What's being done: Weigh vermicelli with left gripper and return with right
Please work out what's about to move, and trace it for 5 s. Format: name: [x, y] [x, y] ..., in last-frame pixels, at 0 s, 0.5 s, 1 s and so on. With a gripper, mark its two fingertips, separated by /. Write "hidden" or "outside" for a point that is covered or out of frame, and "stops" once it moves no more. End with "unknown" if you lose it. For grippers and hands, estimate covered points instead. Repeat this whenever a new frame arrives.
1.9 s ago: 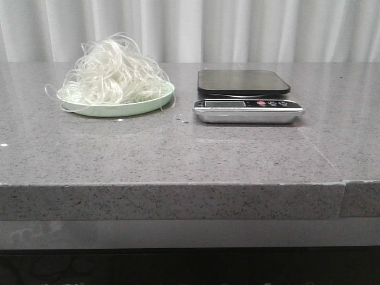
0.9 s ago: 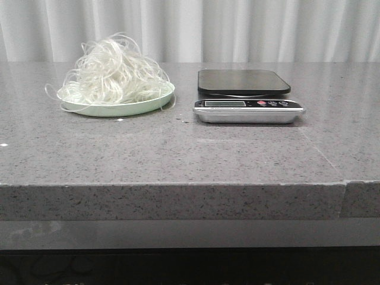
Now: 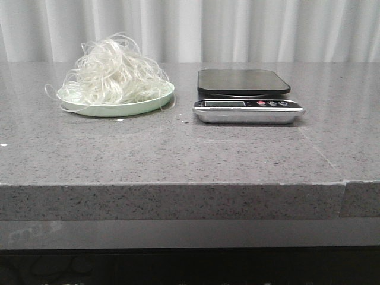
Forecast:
white vermicelli bundle: [114, 76] [114, 76] [114, 76] [114, 76] [114, 76] [114, 76] [115, 79] [114, 77] [146, 70] [189, 63] [231, 55]
left gripper: outside outside outside outside outside [112, 59]/[66, 50] [119, 73]/[95, 67] [115, 72]/[103, 68] [148, 60]/[137, 56] [194, 47]/[183, 44] [240, 34]/[228, 31]

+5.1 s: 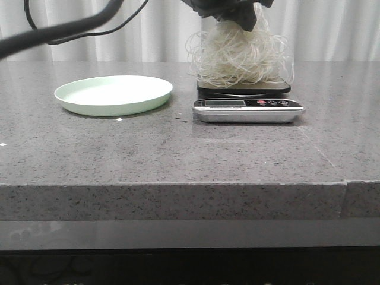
white vermicelli bundle: [240, 53] [239, 55] [237, 57] [237, 57] [237, 57] [237, 57] [237, 57] [237, 59] [235, 61] [218, 51] [149, 28]
right gripper: outside outside outside outside outside outside [233, 5]/[271, 4] [215, 27]/[249, 24] [215, 40]/[243, 35] [218, 30]/[235, 27] outside

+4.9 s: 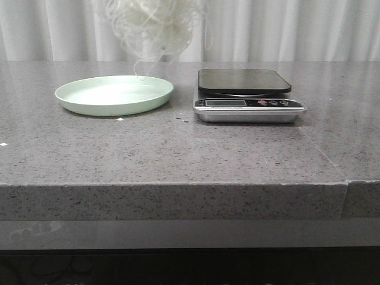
white vermicelli bundle: [155, 20] [119, 68] [114, 73] stops

